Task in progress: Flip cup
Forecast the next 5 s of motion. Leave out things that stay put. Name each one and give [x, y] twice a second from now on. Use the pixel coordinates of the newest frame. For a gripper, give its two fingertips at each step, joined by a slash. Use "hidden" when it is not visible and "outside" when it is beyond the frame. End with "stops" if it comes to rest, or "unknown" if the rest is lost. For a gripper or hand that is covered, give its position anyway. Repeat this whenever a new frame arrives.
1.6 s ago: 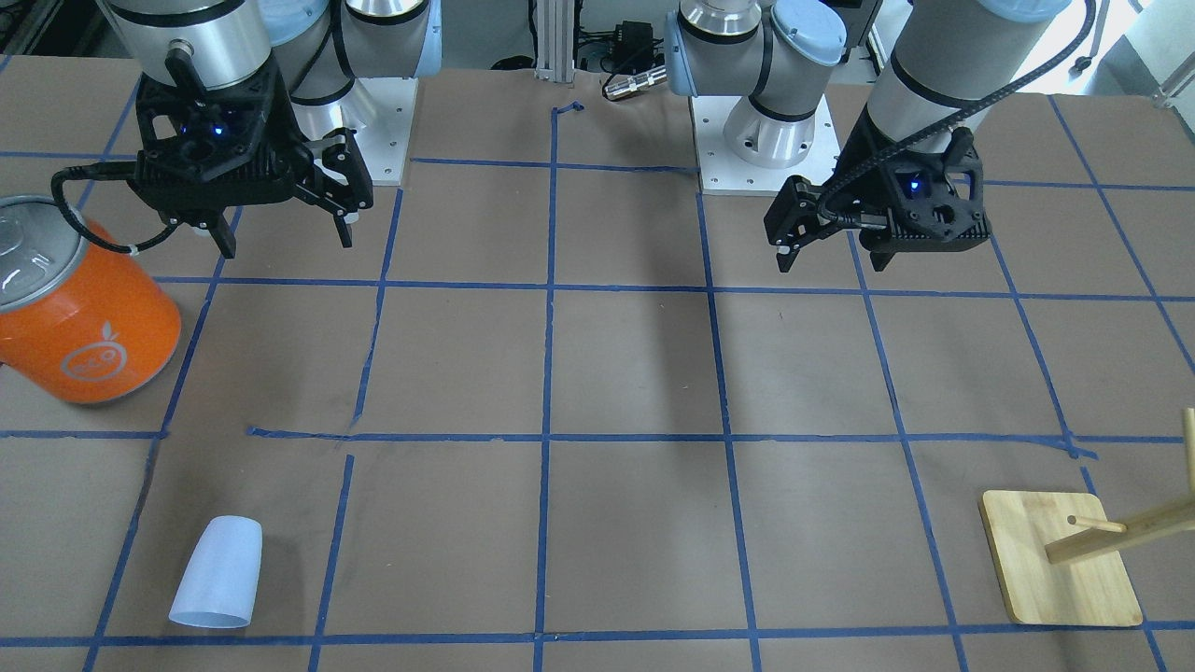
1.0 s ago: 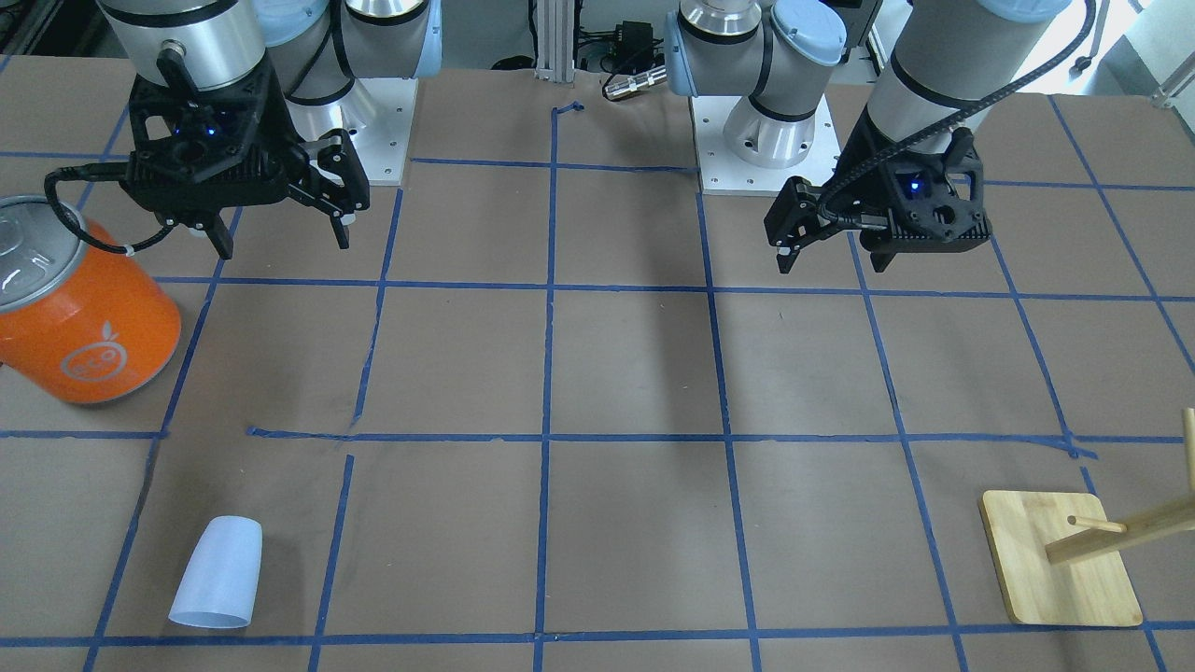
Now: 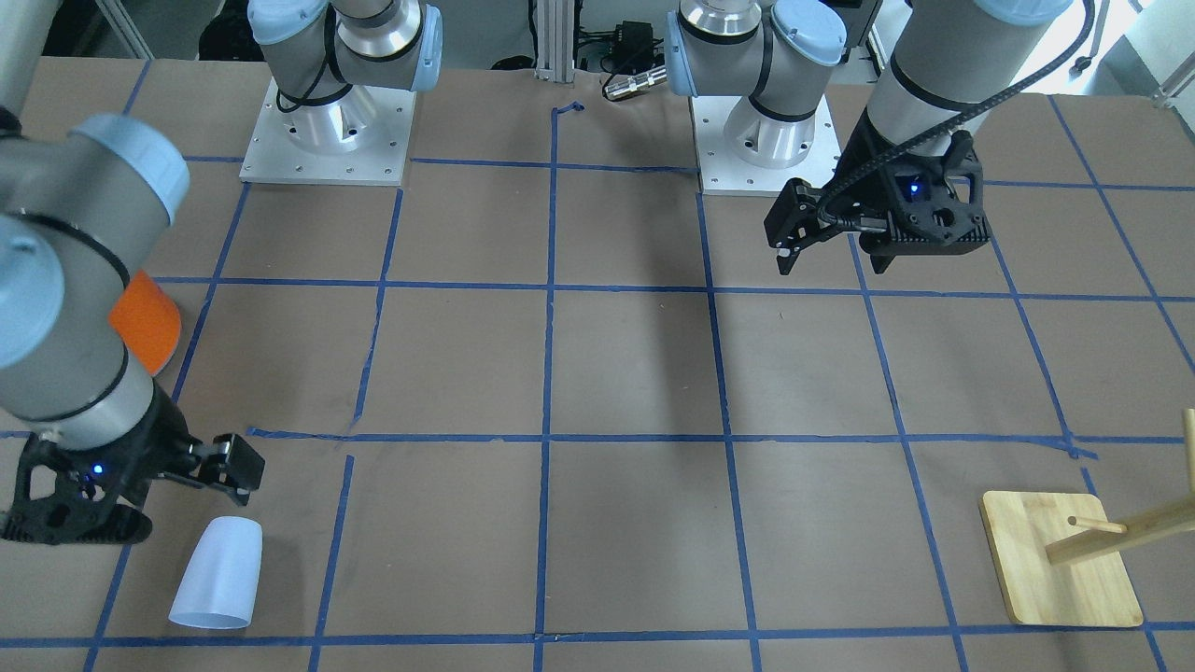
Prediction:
light blue cup: [218, 573] [218, 573] [218, 573] [218, 573] [232, 570] [316, 551] [398, 526] [473, 483] [548, 440] [587, 422] [589, 431]
robot's left gripper: [870, 267]/[784, 269] [873, 267]/[787, 269] [875, 266]/[790, 269] [885, 268]/[799, 272] [897, 270]/[812, 276] [900, 270]/[815, 276] [909, 271]/[825, 278] [923, 272]/[841, 281] stops
robot's right gripper: [242, 504]/[148, 503] [241, 568]/[154, 569] [244, 587]/[160, 588] [249, 598]/[168, 599] [252, 602]/[173, 604] [273, 595]/[197, 602] [477, 517]/[407, 545] [604, 438]/[555, 477] [623, 400]/[600, 450] [617, 401]/[613, 454] [616, 405]/[618, 458]

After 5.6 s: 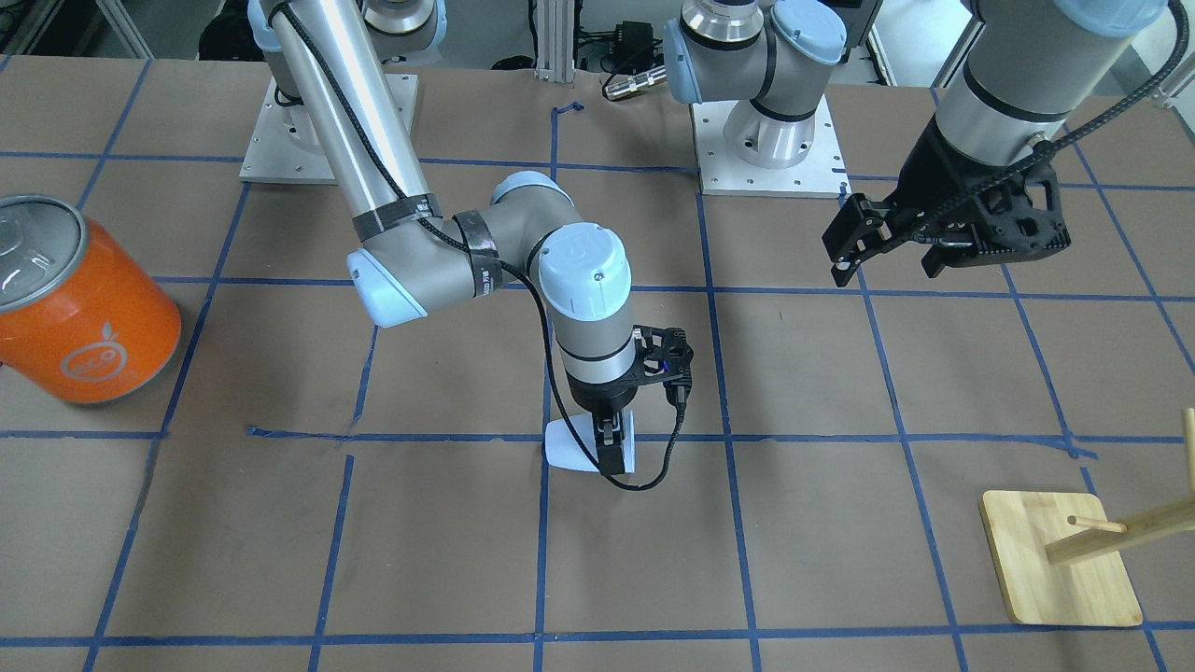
light blue cup: [592, 442] [592, 442] [592, 442] [592, 442] [592, 442] [592, 442] [592, 442] [605, 452] [625, 465] [705, 488] [803, 514]
robot's left gripper: [922, 272]/[840, 281] [922, 271]/[839, 280] [910, 294]/[830, 302] [811, 394]/[743, 393] [707, 451]/[646, 444] [649, 442]/[593, 434] [631, 435]/[578, 428] [606, 435]/[583, 435] [608, 458]/[604, 459] [681, 486]/[677, 486] [809, 517]/[805, 517]
robot's right gripper: [612, 405]/[615, 465] [601, 407]/[602, 468] [560, 394]/[548, 461] [452, 301]/[412, 371] [384, 231]/[325, 297] [346, 201]/[257, 250] [343, 207]/[239, 236] [339, 216]/[233, 225] [333, 221]/[229, 222] stops

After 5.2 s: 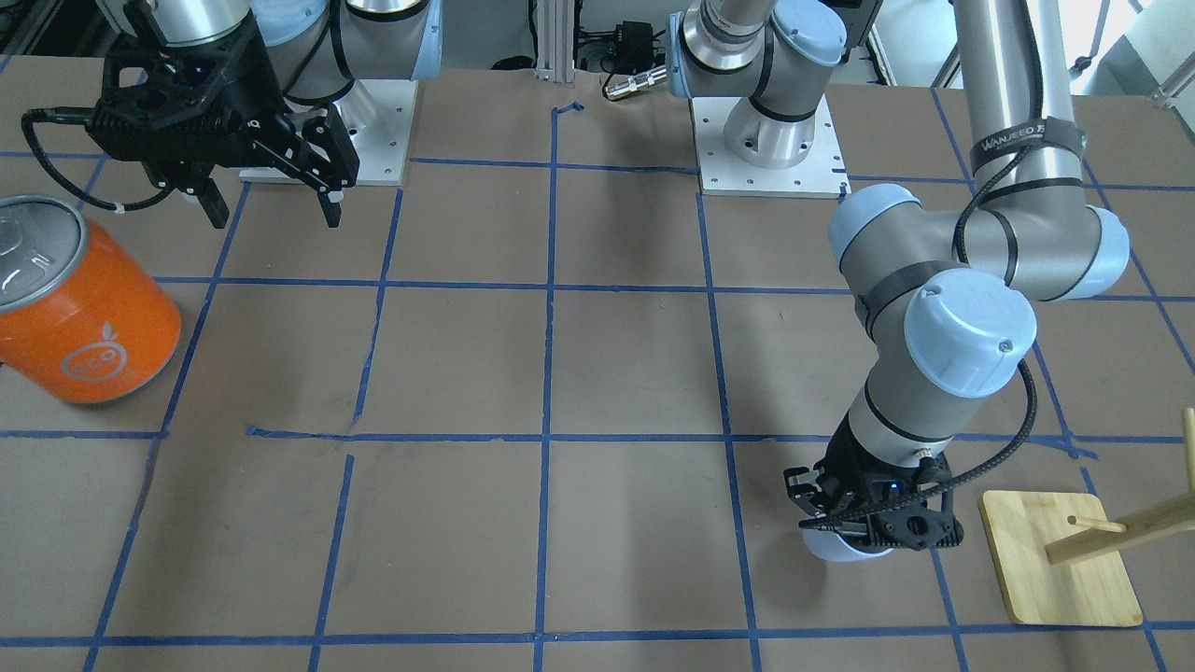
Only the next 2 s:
robot's left gripper: [826, 524]/[822, 524] [825, 534]/[821, 534] [857, 506]/[805, 507] [895, 394]/[807, 395] [905, 294]/[813, 294]

